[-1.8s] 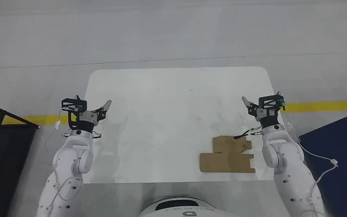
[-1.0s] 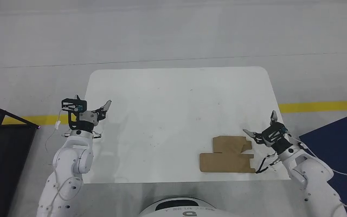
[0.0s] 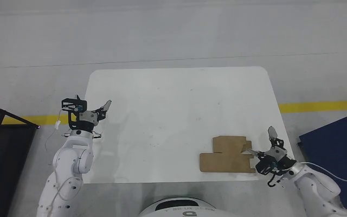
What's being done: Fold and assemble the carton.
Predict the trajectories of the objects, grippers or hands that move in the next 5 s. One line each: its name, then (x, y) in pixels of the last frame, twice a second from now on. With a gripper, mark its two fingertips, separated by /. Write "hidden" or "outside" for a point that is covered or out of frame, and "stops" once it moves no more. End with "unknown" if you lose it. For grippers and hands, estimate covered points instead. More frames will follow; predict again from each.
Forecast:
brown cardboard carton: (228, 156) (228, 155) (228, 153) (227, 151) (227, 150) (227, 150) (228, 148) (230, 145) (232, 142) stops
robot's right gripper: (247, 150)/(269, 126) (242, 150)/(259, 126) (239, 145)/(251, 125) (249, 132)/(261, 119) (233, 167)/(243, 139) (232, 173)/(237, 144) (231, 172)/(233, 143) (232, 166)/(236, 137) (241, 151)/(251, 125) (257, 147)/(276, 120) (270, 137)/(289, 113)

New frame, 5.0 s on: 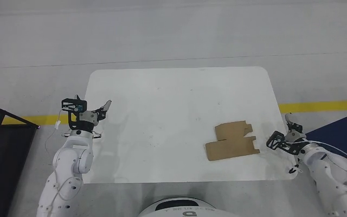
brown cardboard carton: (232, 142) (232, 142) (230, 141) (228, 141) (229, 137) (236, 126) (230, 106) (221, 90) (212, 62) (197, 60) (181, 67)
robot's left gripper: (77, 97)/(112, 102) (77, 97)/(113, 102) (77, 97)/(113, 102) (77, 97)/(113, 102) (77, 97)/(112, 102) (77, 97)/(112, 102) (77, 97)/(113, 102) (77, 97)/(113, 102) (144, 104)/(161, 114) (169, 102)/(156, 103) (183, 90)/(174, 88)
robot's right gripper: (270, 137)/(289, 113) (262, 140)/(272, 117) (254, 144)/(259, 125) (247, 143)/(248, 133) (249, 131)/(249, 131) (262, 117)/(262, 117) (258, 104)/(259, 104) (243, 80)/(243, 79) (242, 53)/(243, 53) (213, 50)/(213, 50) (203, 61)/(203, 61)

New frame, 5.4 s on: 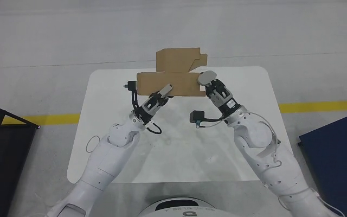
brown cardboard carton: (174, 73) (158, 74) (149, 72) (145, 69) (143, 70) (149, 58) (162, 53) (170, 63) (162, 66) (161, 73) (167, 82)
robot's left gripper: (172, 85)/(172, 85) (152, 78)/(152, 79) (148, 82)/(148, 82) (148, 81)/(148, 81) (143, 77)/(143, 77) (144, 71)/(144, 71) (158, 69)/(158, 70) (161, 73)/(161, 73) (152, 83)/(152, 83) (150, 81)/(150, 81) (156, 86)/(156, 87)
robot's right gripper: (201, 73)/(201, 73) (202, 82)/(215, 67) (203, 82)/(232, 60) (207, 79)/(239, 59) stops

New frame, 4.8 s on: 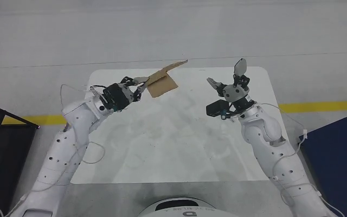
brown cardboard carton: (163, 78) (173, 88) (178, 95) (172, 91) (170, 90) (172, 96) (178, 81) (181, 68) (177, 64) (173, 57) (177, 52)
robot's left gripper: (151, 78)/(151, 79) (161, 91)/(161, 92) (166, 92)/(166, 92) (156, 85)/(156, 86) (160, 93)/(160, 93) (161, 96)/(161, 97) (138, 76)/(147, 101) (103, 64)/(127, 97) stops
robot's right gripper: (207, 79)/(239, 59) (204, 81)/(236, 60) (198, 98)/(222, 65) (193, 94)/(216, 60) (185, 102)/(199, 69) (181, 98)/(184, 86) (184, 84)/(184, 84) (189, 71)/(189, 71) (188, 62)/(187, 62) (185, 58)/(184, 58) (185, 59)/(184, 59)

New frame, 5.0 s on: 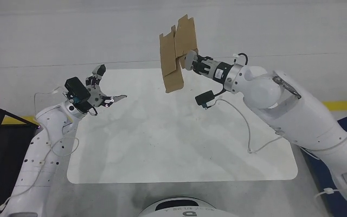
brown cardboard carton: (177, 52) (166, 59) (166, 67) (164, 63) (145, 48) (141, 45) (144, 48) (147, 50) (150, 52) stops
robot's left gripper: (103, 64)/(128, 97) (135, 64)/(141, 85) (159, 67)/(148, 70) (151, 67)/(151, 67) (134, 53)/(134, 53) (130, 52)/(130, 52) (128, 52)/(128, 52) (134, 57)/(134, 57) (140, 59)/(140, 59) stops
robot's right gripper: (185, 59)/(184, 59) (178, 66)/(178, 66) (178, 73)/(178, 73) (178, 76)/(178, 76) (185, 76)/(175, 81) (173, 92)/(207, 56) (177, 77)/(217, 41) (191, 70)/(203, 47) (173, 69)/(175, 56) (167, 63)/(167, 62) (169, 61)/(169, 61)

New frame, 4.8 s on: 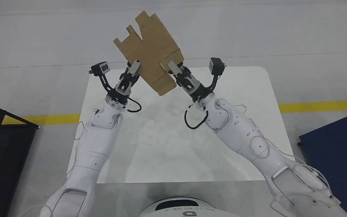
brown cardboard carton: (151, 52) (152, 53) (154, 55) (156, 57) (159, 60) (161, 62) (163, 63) (166, 70) (169, 76) (168, 77) (165, 73)
robot's left gripper: (139, 60)/(139, 60) (139, 60)/(139, 60) (143, 62)/(143, 62) (144, 64)/(144, 65) (146, 66)/(138, 76) (146, 66)/(137, 77) (142, 65)/(132, 77) (128, 62)/(119, 77) (141, 68)/(140, 90) (145, 72)/(149, 89) (151, 80)/(151, 80)
robot's right gripper: (169, 60)/(169, 60) (172, 60)/(172, 58) (172, 59)/(173, 57) (173, 59)/(173, 59) (171, 61)/(171, 61) (174, 65)/(175, 65) (179, 61)/(180, 61) (187, 67)/(187, 67) (181, 66)/(182, 66) stops

